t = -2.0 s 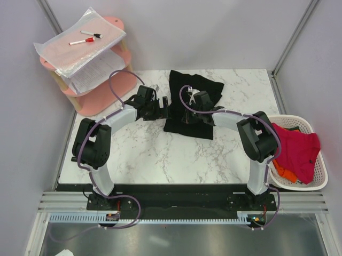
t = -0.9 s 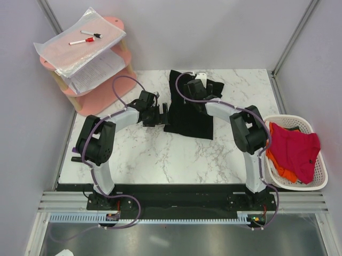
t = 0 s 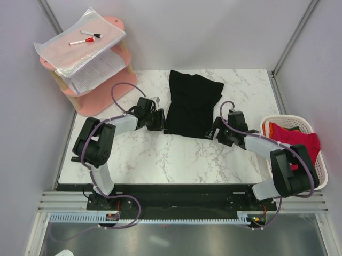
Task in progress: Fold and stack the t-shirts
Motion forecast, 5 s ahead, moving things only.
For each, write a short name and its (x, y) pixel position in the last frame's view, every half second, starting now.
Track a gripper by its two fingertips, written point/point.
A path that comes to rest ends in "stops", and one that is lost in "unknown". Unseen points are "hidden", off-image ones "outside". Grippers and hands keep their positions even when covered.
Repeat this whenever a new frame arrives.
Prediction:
black t-shirt: (192, 106) (192, 106) (191, 114) (186, 116) (186, 111) (186, 102) (186, 93) (188, 89) stops
robot's left gripper: (162, 129)/(169, 128) (168, 132)/(168, 132) (167, 144)/(167, 144) (164, 143)/(164, 143) (165, 117)/(165, 117) (162, 95)/(162, 95) (164, 79)/(164, 79) (159, 77)/(172, 75) (160, 90)/(173, 88) (164, 85)/(177, 83) (165, 86)/(178, 83)
robot's right gripper: (205, 135)/(217, 141) (207, 140)/(207, 140) (210, 149)/(210, 149) (212, 147)/(212, 147) (210, 112)/(210, 112) (206, 91)/(206, 91) (206, 79)/(206, 79) (203, 69)/(206, 70) (204, 77)/(217, 82) (198, 63)/(211, 68) (187, 84)/(201, 87)

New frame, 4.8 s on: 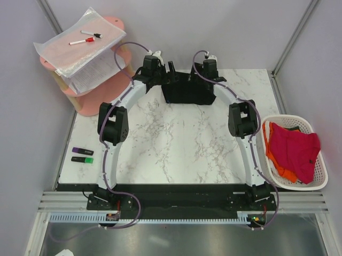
black t-shirt: (189, 89) (185, 94) (184, 113) (184, 124) (185, 126) (185, 126) (184, 126) (188, 124) (209, 121) (230, 120) (231, 121)
robot's left gripper: (165, 81)/(179, 79) (162, 100)/(175, 97) (154, 97)/(169, 95) (159, 114)/(174, 113) (168, 131)/(182, 131) (156, 116)/(172, 116) (116, 129)/(132, 123) (117, 132)/(133, 126) (117, 133)/(133, 127) stops
robot's right gripper: (189, 77)/(203, 80) (184, 91)/(198, 93) (181, 117)/(196, 114) (184, 121)/(200, 119) (190, 113)/(206, 113) (186, 112)/(202, 111) (147, 133)/(160, 126) (146, 138)/(160, 132) (174, 123)/(189, 120) (189, 122)/(204, 120) (195, 144)/(211, 142)

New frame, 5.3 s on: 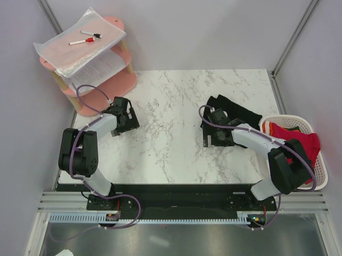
black t-shirt: (231, 121) (233, 116) (237, 107) (240, 104) (240, 104) (241, 104) (252, 104) (260, 104) stops
robot's right gripper: (206, 146)/(223, 146) (220, 138)/(236, 142) (228, 121)/(244, 125) (216, 106)/(233, 108) (193, 104)/(208, 104) (196, 107)/(211, 108) (216, 111)/(232, 114) (220, 110)/(236, 113) (215, 100)/(230, 102) (226, 92)/(242, 96) (233, 96)/(248, 100)

